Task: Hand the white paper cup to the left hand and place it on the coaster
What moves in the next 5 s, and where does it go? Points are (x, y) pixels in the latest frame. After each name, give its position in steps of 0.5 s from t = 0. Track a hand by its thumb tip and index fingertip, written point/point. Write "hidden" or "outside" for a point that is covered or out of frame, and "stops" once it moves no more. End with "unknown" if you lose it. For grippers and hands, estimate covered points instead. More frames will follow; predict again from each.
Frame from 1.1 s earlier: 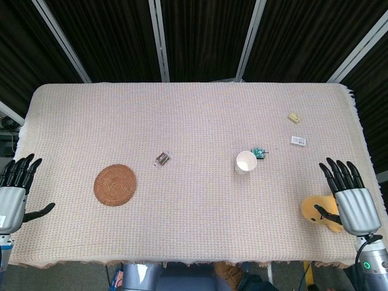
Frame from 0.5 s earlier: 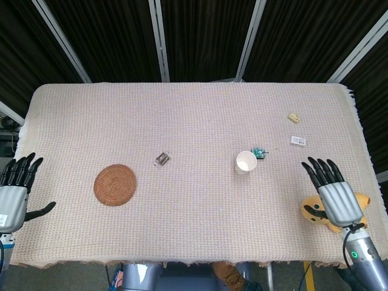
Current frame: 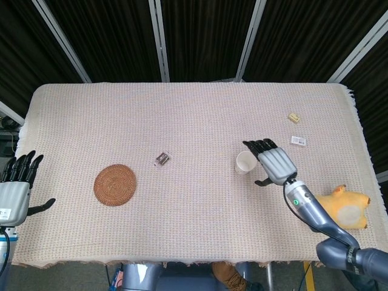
white paper cup: (246, 162) (246, 162) (231, 166) (192, 177) (172, 188) (172, 187) (172, 187) (172, 187) hidden (170, 185) hidden
left robot hand: (55, 199)/(42, 155) (52, 198)/(39, 154) (53, 197)/(40, 153) (52, 196)/(39, 152) (50, 196)/(37, 152) (65, 197)/(57, 153) (112, 199)/(122, 159) (162, 201)/(186, 172) (174, 198)/(195, 175) (163, 192)/(178, 170) (130, 177)/(142, 152)
right robot hand: (255, 182)/(243, 142) (245, 180)/(234, 147) (230, 176)/(220, 153) (194, 187)/(176, 165) (181, 196)/(157, 171) (224, 186)/(202, 153) (282, 181)/(273, 141) (309, 187)/(309, 145) (316, 182)/(320, 140) (314, 183)/(318, 141) (312, 185)/(314, 143)

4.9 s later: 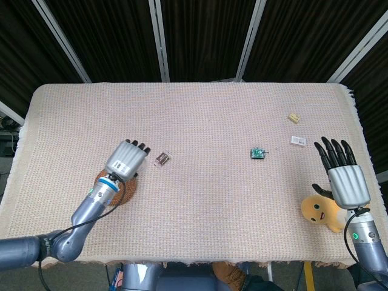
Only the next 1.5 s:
left robot hand: (137, 175)/(149, 150) (104, 188)/(114, 162) (106, 188)/(120, 157) (96, 181)/(104, 138)

